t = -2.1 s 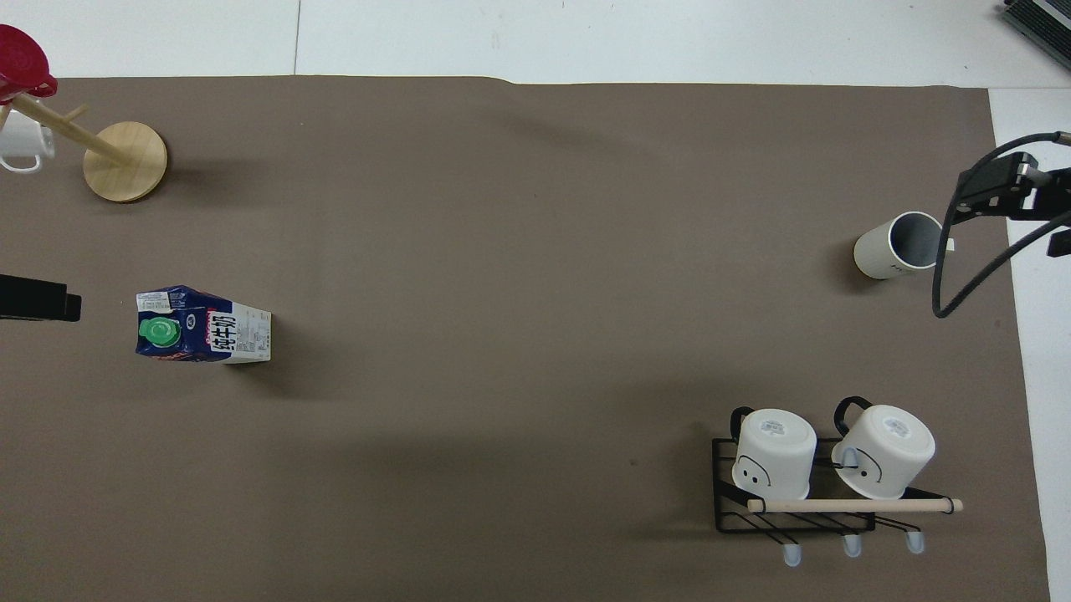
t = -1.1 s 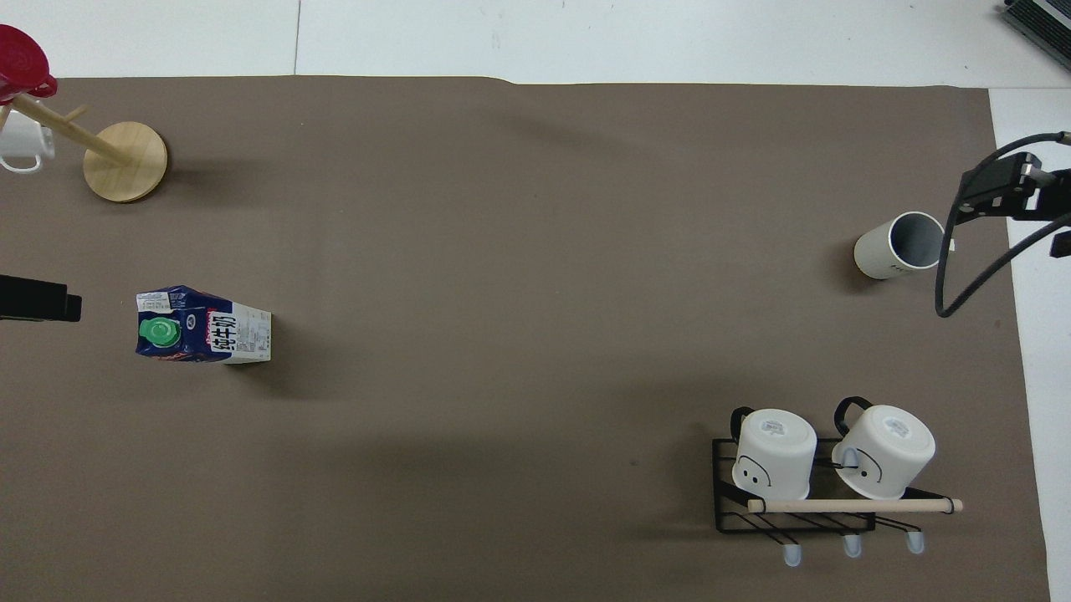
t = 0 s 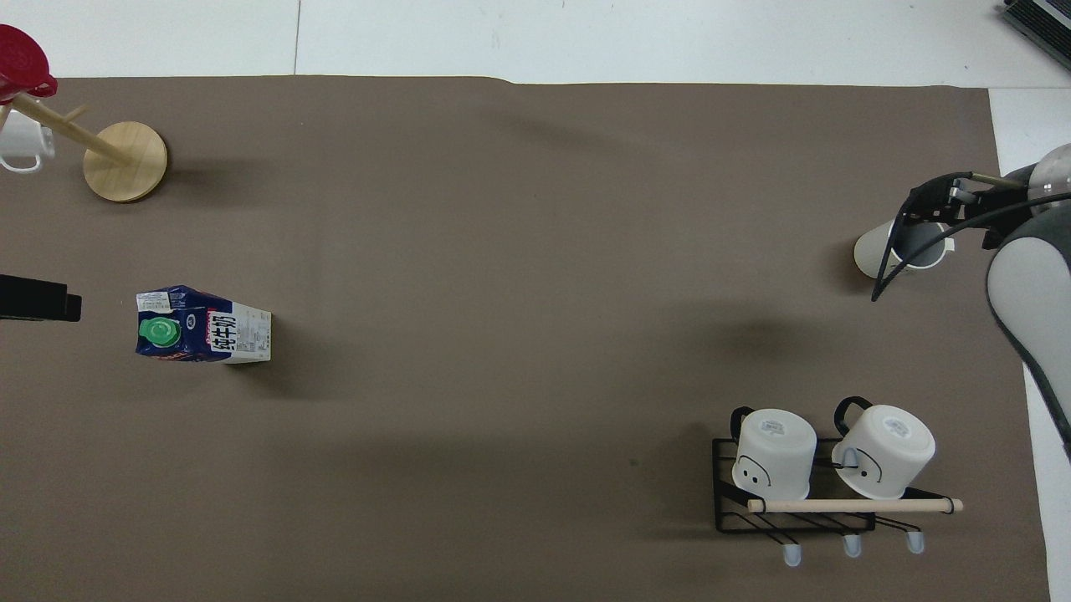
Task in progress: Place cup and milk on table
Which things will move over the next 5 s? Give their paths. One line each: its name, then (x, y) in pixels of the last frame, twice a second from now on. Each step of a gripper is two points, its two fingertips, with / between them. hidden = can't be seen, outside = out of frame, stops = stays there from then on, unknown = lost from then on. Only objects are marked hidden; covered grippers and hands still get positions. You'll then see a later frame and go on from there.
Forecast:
white mug with grey interior: (900, 246) (900, 246) (900, 246) (900, 246) (900, 246) (900, 246) (899, 246) (888, 226) (826, 205) (715, 207) hidden
robot's right gripper: (986, 239)/(911, 219) (972, 239)/(900, 221) (966, 238)/(895, 220) (946, 238)/(878, 221) (939, 237)/(873, 226) (914, 248)/(854, 239) (883, 245)/(872, 244) (881, 218)/(879, 218) (819, 189)/(816, 189) (700, 195)/(697, 194) (584, 220)/(581, 219)

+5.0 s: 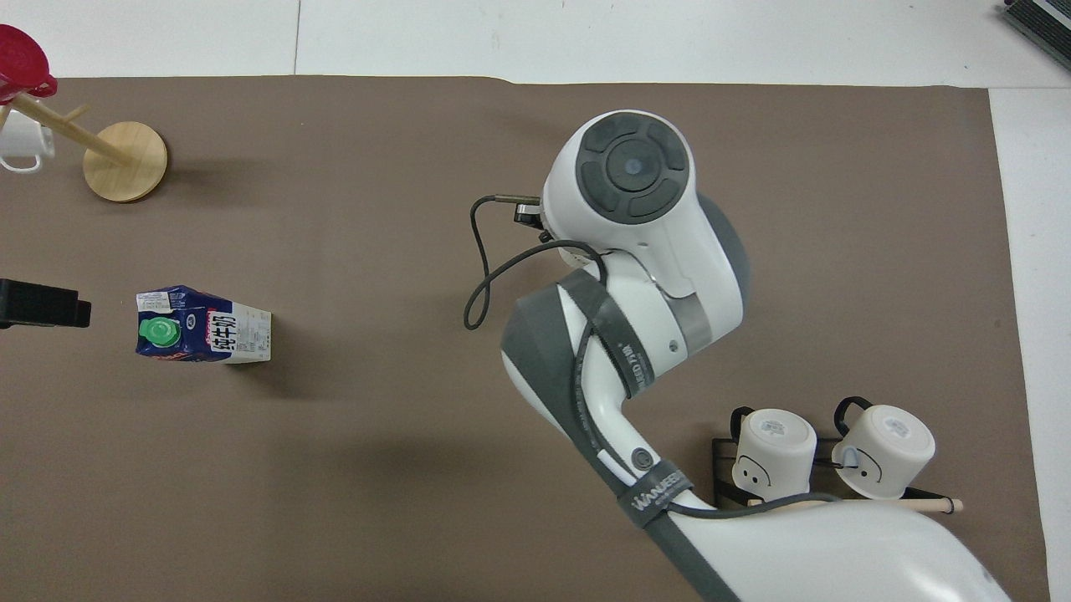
blue milk carton with green cap: (203, 326) (203, 326) (203, 326) (203, 326) (203, 326) (203, 326) (202, 326) (204, 324) (244, 328) (353, 340) (366, 340)
robot's left gripper: (65, 314)/outside (86, 311)/outside (137, 303)/(51, 302) (151, 301)/(71, 300) (173, 310)/(98, 306) (193, 315)/(130, 311) (186, 315)/(146, 312) (192, 316)/(157, 314) (271, 309)/(237, 311) (356, 331)/(321, 334) (358, 328)/(325, 331)
robot's right gripper: (574, 225)/(571, 224) (488, 290)/(485, 290) (463, 328)/(461, 328) (454, 337)/(448, 337) (466, 334)/(441, 332) (586, 274)/(516, 254) (783, 264)/(701, 232) (965, 249)/(879, 214) outside/(1012, 218) outside/(1035, 237) outside/(1024, 237)

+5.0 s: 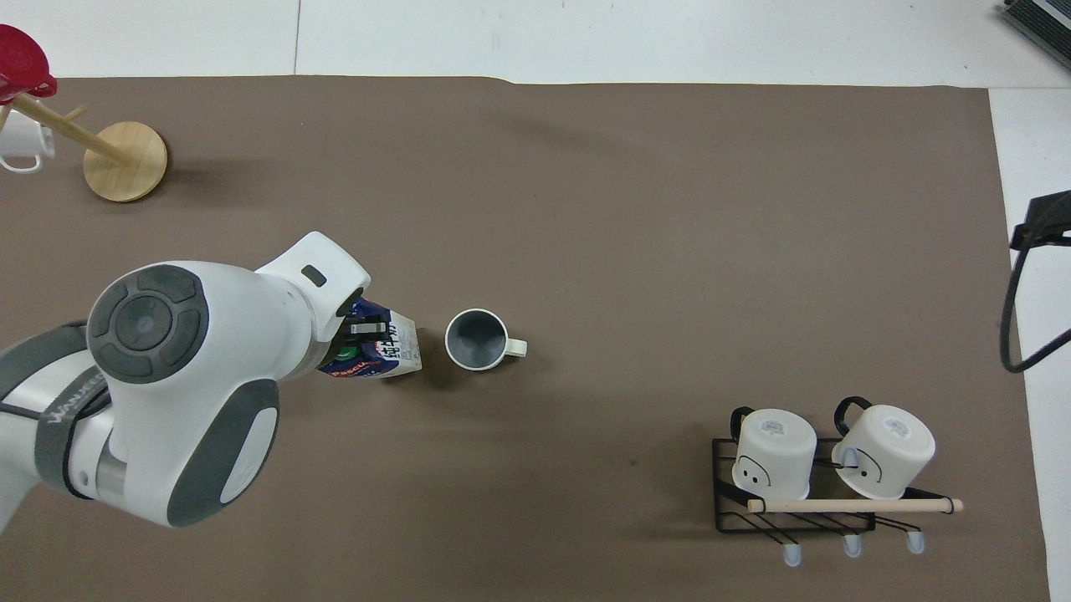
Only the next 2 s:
robot's left gripper: (359, 328)/(325, 331) (362, 326)/(329, 329) (376, 324)/(311, 328) (370, 317)/(292, 321) (296, 312)/(209, 313)

